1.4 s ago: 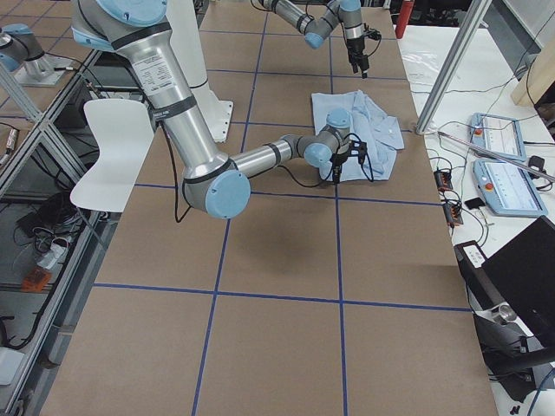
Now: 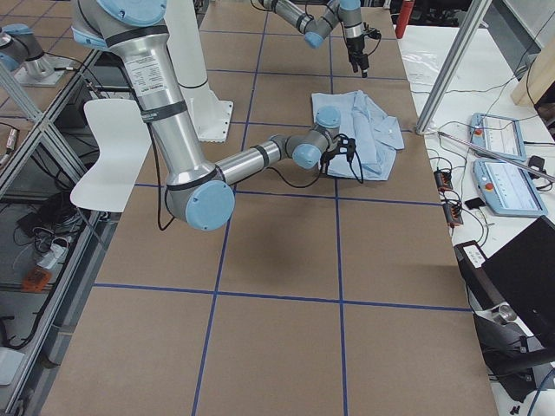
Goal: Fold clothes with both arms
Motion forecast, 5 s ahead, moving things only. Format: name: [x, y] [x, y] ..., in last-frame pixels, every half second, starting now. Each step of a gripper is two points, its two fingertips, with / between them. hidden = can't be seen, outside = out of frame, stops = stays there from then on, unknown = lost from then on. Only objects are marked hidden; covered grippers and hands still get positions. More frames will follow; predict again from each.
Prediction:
light blue shirt: [356, 136] [332, 146] [307, 157] [283, 167] [278, 168] [274, 168] stops
robot's left gripper: [357, 74]/[365, 79] [355, 72]/[363, 76] [353, 70]/[361, 74] [349, 70]/[358, 73] [345, 72]/[352, 75] [323, 82]/[329, 86] [286, 101]/[292, 107] [282, 110]/[288, 117] [283, 113]/[289, 120] [284, 117]/[290, 124] [285, 119]/[289, 124]
robot's right gripper: [325, 172]/[325, 172] [303, 173]/[303, 173] [252, 174]/[252, 174] [209, 169]/[209, 169] [200, 161]/[201, 165] [223, 146]/[227, 165] [249, 143]/[253, 166] [255, 141]/[259, 164] stops

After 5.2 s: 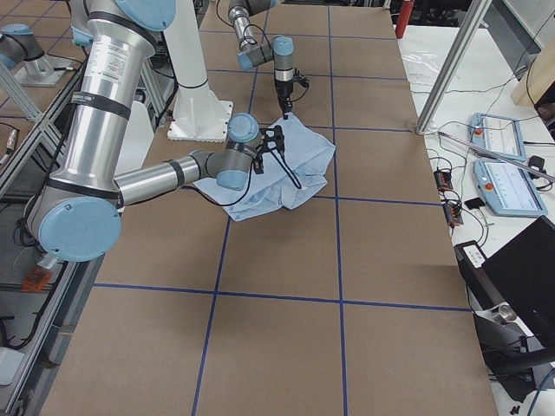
light blue shirt: [270, 168] [285, 156] [301, 144] [312, 138] [319, 138] [324, 138] stops
robot's left gripper: [286, 120]/[286, 121] [296, 113]/[296, 113] [327, 103]/[327, 103] [362, 100]/[362, 100] [374, 102]/[375, 103] [376, 90]/[381, 95] [359, 77]/[364, 82] [344, 66]/[347, 71] [341, 67]/[345, 71] [341, 68]/[345, 72] [338, 71]/[342, 76]
robot's right gripper: [258, 144]/[261, 167] [266, 144]/[270, 167] [279, 142]/[282, 165] [285, 141]/[288, 164] [290, 142]/[294, 165] [298, 134]/[301, 156] [300, 118]/[303, 137] [290, 114]/[295, 128] [276, 125]/[283, 136] [275, 133]/[282, 143] [278, 138]/[287, 147]

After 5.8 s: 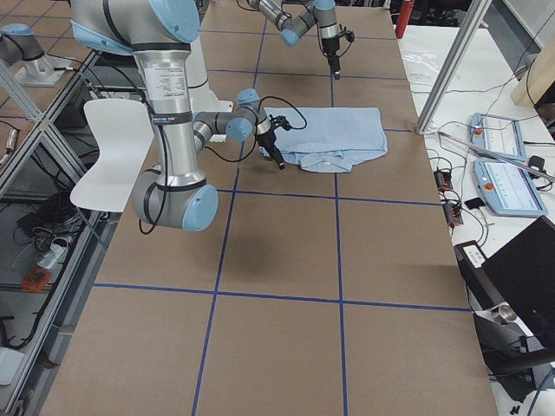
robot's left gripper: [334, 75]/[338, 81] [333, 76]/[337, 81] [321, 83]/[325, 88] [282, 98]/[287, 104] [264, 105]/[269, 114] [264, 109]/[268, 115] [266, 113]/[266, 114] [268, 110]/[268, 111] [268, 106]/[268, 106] stops
robot's right gripper: [274, 160]/[283, 170] [281, 155]/[290, 165] [284, 135]/[293, 148] [280, 126]/[286, 142] [280, 123]/[284, 140] [280, 123]/[284, 140] [281, 123]/[285, 140] [281, 123]/[283, 141] [276, 125]/[269, 141] [274, 133]/[262, 145] [272, 139]/[260, 151]

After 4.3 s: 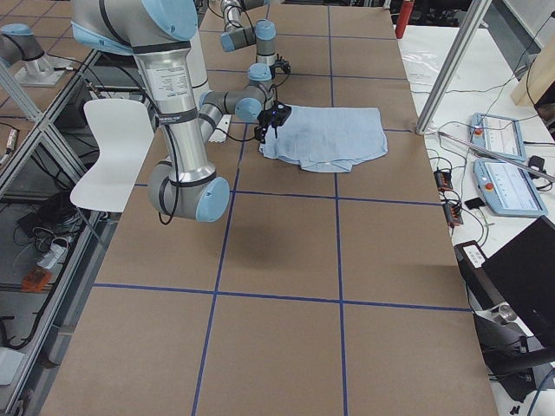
light blue shirt: [324, 138] [324, 138] [324, 137] [324, 137] [325, 137] [325, 137] [323, 135] [310, 131] [301, 131] [301, 131] [307, 131]
robot's left gripper: [268, 106]/[268, 106] [268, 106]/[268, 106] [268, 106]/[268, 106] [268, 106]/[268, 106] [269, 106]/[269, 106] [269, 106]/[269, 106] [268, 103]/[268, 103] [257, 89]/[257, 89] [244, 77]/[245, 77] [264, 78]/[265, 78] [294, 84]/[294, 84]
robot's right gripper: [274, 130]/[264, 144] [273, 137]/[260, 149] [271, 140]/[259, 151] [270, 139]/[258, 151] [268, 143]/[260, 150] [265, 146]/[265, 146] [266, 135]/[266, 136] [255, 123]/[255, 123] [241, 112]/[241, 112] [265, 122]/[265, 122] [294, 118]/[294, 118]

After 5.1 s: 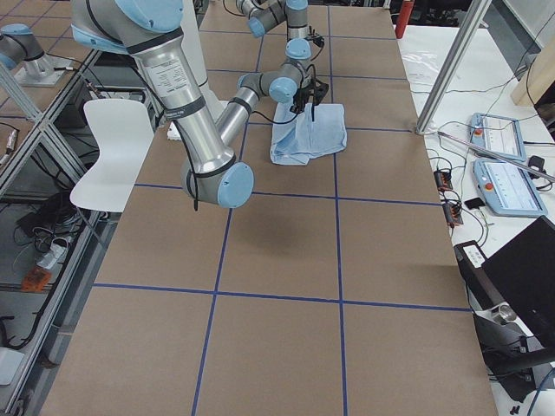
robot's left gripper: [299, 85]/[299, 85] [315, 85]/[315, 85] [323, 90]/[323, 90] [329, 92]/[329, 92] [331, 94]/[331, 94] [333, 90]/[336, 93] [337, 78]/[343, 85] [351, 45]/[352, 52] [354, 11]/[350, 21] outside/[340, 3] outside/[331, 5]
robot's right gripper: [299, 116]/[299, 116] [317, 114]/[317, 114] [323, 119]/[323, 119] [329, 122]/[328, 123] [331, 123]/[331, 123] [338, 120]/[333, 128] [347, 124]/[341, 140] [369, 160]/[371, 178] [373, 203]/[385, 224] [355, 242]/[367, 269] [341, 261]/[347, 290]

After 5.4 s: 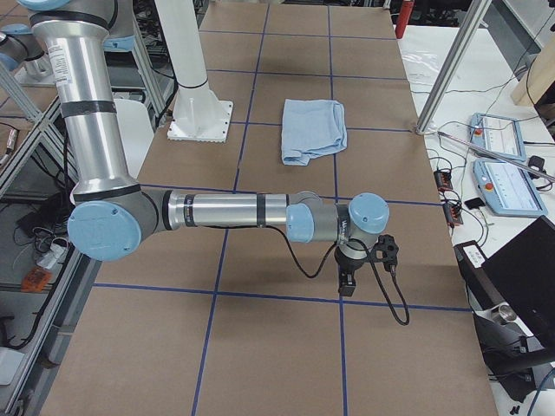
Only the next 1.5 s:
robot's right gripper: [341, 261]/[343, 290] [328, 261]/[327, 291] [316, 260]/[313, 291] [315, 260]/[312, 291]

